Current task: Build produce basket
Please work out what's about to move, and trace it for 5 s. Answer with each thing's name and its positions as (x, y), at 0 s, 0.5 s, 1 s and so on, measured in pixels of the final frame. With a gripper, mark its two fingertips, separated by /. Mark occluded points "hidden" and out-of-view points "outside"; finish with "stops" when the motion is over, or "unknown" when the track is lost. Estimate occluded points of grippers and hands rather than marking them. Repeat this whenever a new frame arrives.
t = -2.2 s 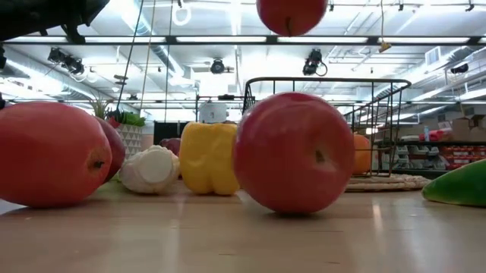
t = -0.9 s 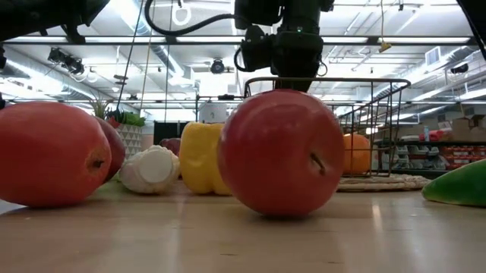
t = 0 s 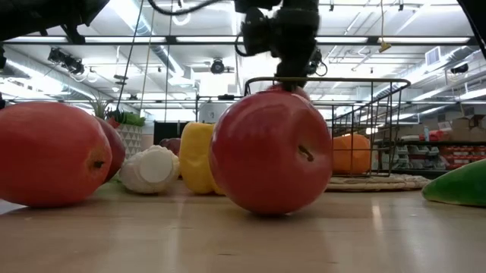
red apple: (286, 108) (289, 105) (285, 104) (284, 104) (289, 94) (287, 75) (289, 64) (282, 70) (275, 72) hidden hidden
robot's left gripper: outside outside outside outside (141, 14)/(142, 13) (175, 38)/(176, 36) (233, 41)/(234, 39) (274, 41)/(275, 39) (279, 40)/(280, 38) (283, 59)/(284, 57) (258, 41)/(259, 40)
robot's right gripper: (289, 96)/(288, 110) (287, 91)/(289, 106) (284, 92)/(284, 106) (283, 98)/(281, 108) (298, 87)/(291, 98) (291, 71)/(285, 83) (295, 45)/(288, 56) (291, 69)/(284, 75) (278, 64)/(276, 70) (286, 52)/(283, 62) (308, 27)/(301, 47)

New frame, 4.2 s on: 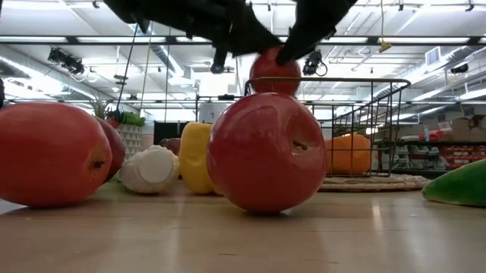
robot's left gripper: (281, 48)/(282, 46) (276, 50)/(277, 48) (249, 49)/(250, 48) (234, 52)/(233, 51) (219, 71)/(217, 69) (189, 97)/(187, 96) (182, 100)/(179, 98) (157, 78)/(153, 74) (110, 77)/(99, 65) (89, 81)/(84, 60) (98, 81)/(98, 65)
robot's right gripper: (277, 58)/(276, 66) (295, 53)/(291, 63) outside/(308, 27) outside outside/(341, 32) (382, 18)/(350, 56) (377, 27)/(346, 63) (359, 19)/(336, 55) (344, 25)/(320, 53) (344, 13)/(307, 45) (333, 22)/(302, 51)

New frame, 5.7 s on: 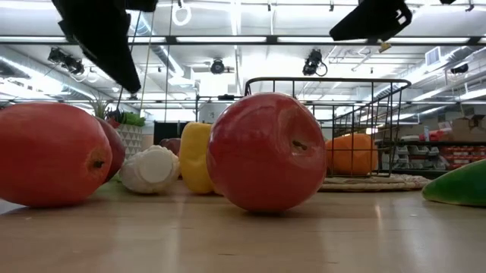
robot's left gripper: (136, 92)/(138, 89) (120, 66)/(122, 66) (111, 104)/(111, 103) (122, 110)/(122, 102) (125, 121)/(124, 115) (115, 136)/(114, 130) (104, 109)/(97, 102) (96, 108)/(42, 94) (93, 124)/(10, 126) (87, 160)/outside (78, 159)/outside
robot's right gripper: outside/(332, 36) outside/(332, 35) (353, 4)/(324, 40) (345, 16)/(320, 47) (346, 14)/(320, 47) (347, 13)/(321, 47) (347, 12)/(321, 47) (346, 13)/(321, 47) (344, 13)/(321, 49) (345, 28)/(323, 60) (344, 25)/(322, 58)

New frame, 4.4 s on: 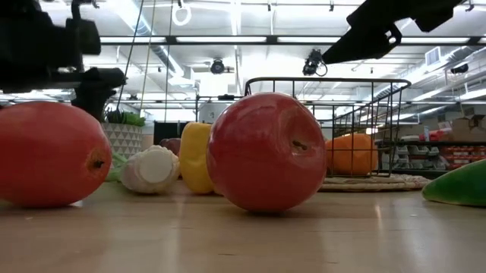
red pomegranate: hidden hidden hidden hidden hidden (204, 6) (225, 14) (229, 12) (237, 32) (247, 9) hidden
robot's left gripper: (90, 158)/outside (79, 159)/outside (73, 159)/outside (111, 113)/(51, 127) (179, 39)/(158, 26) (224, 6)/outside (231, 22)/outside (236, 19)/outside (247, 35)/(263, 8) (262, 9)/outside outside
robot's right gripper: (345, 28)/(323, 60) (345, 27)/(322, 59) (343, 23)/(321, 57) (342, 25)/(320, 55) (345, 25)/(326, 50) (355, 42)/(338, 66) (363, 37)/(343, 65) (363, 36)/(345, 65) (363, 34)/(346, 66) (373, 31)/(353, 64) (372, 27)/(351, 61)

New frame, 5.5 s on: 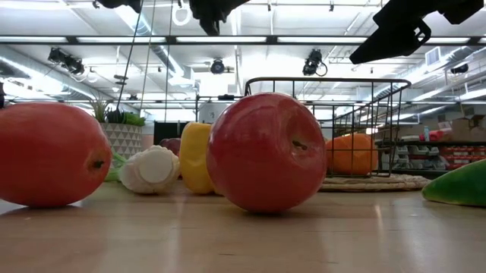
red pomegranate: hidden hidden hidden (254, 0) (256, 2) (256, 4) (254, 27) hidden hidden hidden hidden
robot's left gripper: outside outside outside (263, 1)/outside (262, 3)/outside outside (260, 15)/outside (283, 66)/(290, 51) (283, 92)/(291, 83) (283, 107)/(291, 100) (282, 108)/(290, 101)
robot's right gripper: (372, 26)/(351, 60) (369, 20)/(349, 58) (371, 21)/(349, 57) (371, 21)/(349, 57) (369, 20)/(350, 59) (353, 24)/(345, 64) (352, 14)/(350, 59) (355, 3)/(351, 53) outside/(363, 48) stops

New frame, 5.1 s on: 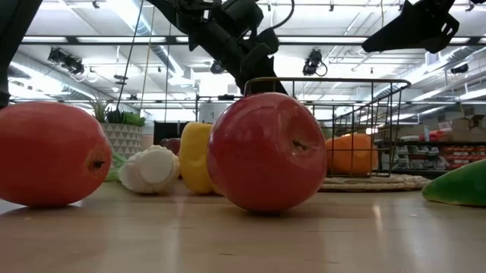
dark purple fruit: (175, 156) (175, 156) (175, 156) (175, 156) (175, 156) (175, 156) (175, 156) (177, 156) (178, 155) (189, 93) (207, 36)
robot's left gripper: (282, 105)/(289, 99) (265, 91)/(267, 83) (226, 91)/(225, 77) (184, 100)/(179, 94) (171, 125)/(171, 129) (169, 143)/(172, 142) (172, 163)/(174, 164) (173, 170)/(175, 172) (173, 165)/(175, 167) (192, 108)/(193, 98) (218, 59)/(204, 23)
robot's right gripper: outside/(362, 48) (375, 11)/(364, 55) (367, 31)/(350, 65) (382, 13)/(354, 58) outside/(346, 50) (369, 2)/(344, 50) outside/(346, 49) outside/(346, 47) stops

